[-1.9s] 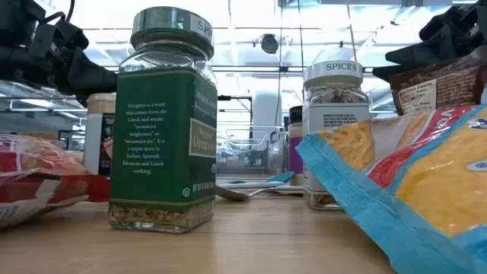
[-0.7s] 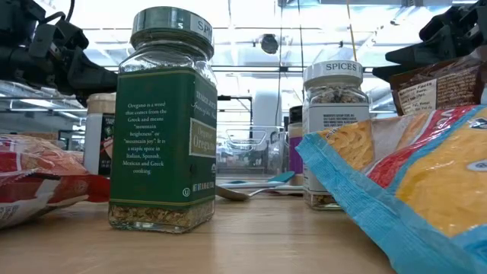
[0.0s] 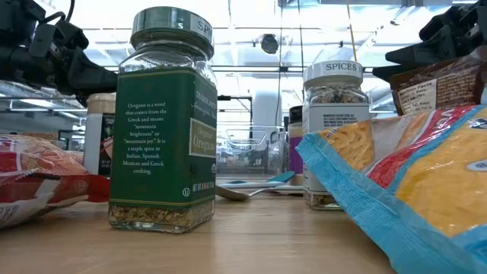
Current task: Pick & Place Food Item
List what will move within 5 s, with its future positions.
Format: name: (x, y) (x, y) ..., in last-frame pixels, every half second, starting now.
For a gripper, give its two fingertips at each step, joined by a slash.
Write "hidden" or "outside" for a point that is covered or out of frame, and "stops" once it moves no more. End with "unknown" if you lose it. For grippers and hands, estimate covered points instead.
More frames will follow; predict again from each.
robot's right gripper: (386, 75)/(375, 88) (386, 75)/(375, 88) (386, 75)/(375, 88) (386, 75)/(375, 88) (386, 75)/(375, 88) (386, 75)/(375, 88) (386, 75)/(375, 88) (386, 75)/(375, 88) (386, 75)/(375, 88) (386, 75)/(375, 88) (387, 24)/(375, 44)

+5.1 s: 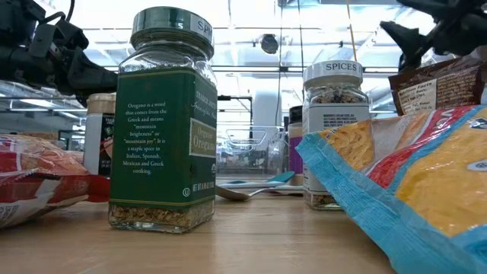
orange snack packet: hidden hidden hidden hidden hidden hidden (390, 129) (340, 78) (347, 103) (352, 123) hidden
robot's right gripper: (389, 18)/(376, 38) outside/(378, 15) (421, 109)/(415, 128) (434, 148)/(427, 161) (440, 154)/(435, 161) (422, 146)/(421, 147) (386, 98)/(386, 98) (334, 43)/(334, 43) (340, 77)/(340, 77) (345, 110)/(345, 110) (320, 112)/(320, 112)

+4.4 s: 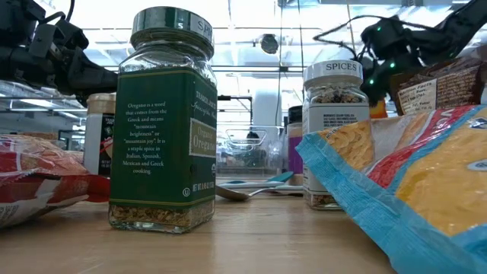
robot's right gripper: (348, 110)/(348, 110) (324, 106)/(324, 106) (305, 130)/(305, 130) (293, 124)/(293, 124) (291, 137)/(291, 137) (285, 132)/(289, 134) (283, 108)/(291, 115) (301, 100)/(308, 108) (301, 62)/(299, 76) (313, 29)/(303, 50) outside

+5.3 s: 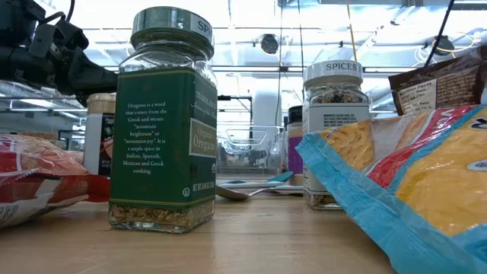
blue and yellow shredded cheese bag: (422, 186) (422, 186) (423, 185) (428, 175) (440, 161) hidden hidden (287, 27) (305, 75) hidden hidden
robot's right gripper: outside outside/(474, 85) outside outside outside outside outside (302, 5)/(302, 5) (319, 62)/(319, 62) (341, 95)/(341, 95) (353, 117)/(353, 117)

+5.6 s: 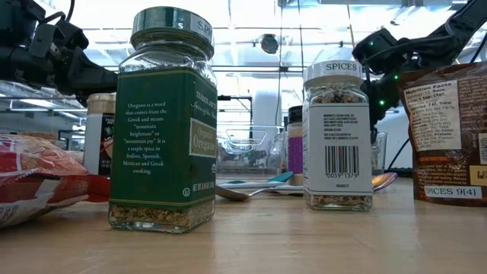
robot's right gripper: (348, 128)/(348, 128) (330, 119)/(330, 119) (343, 105)/(343, 105) (355, 118)/(355, 118) (351, 135)/(351, 135) (337, 129)/(337, 129) (355, 134)/(355, 134) (349, 143)/(354, 142) (335, 127)/(347, 130) (341, 115)/(343, 115) (356, 149)/(356, 149)

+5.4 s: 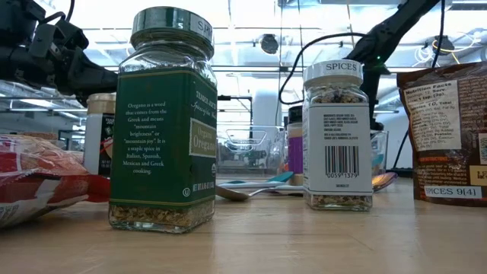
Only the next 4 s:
robot's right gripper: (355, 156)/(355, 156) (351, 130)/(351, 130) (373, 138)/(373, 138) (370, 147)/(370, 147) (368, 151)/(368, 151) (357, 135)/(357, 135) (341, 108)/(341, 108) (335, 99)/(335, 99) (351, 83)/(351, 83)

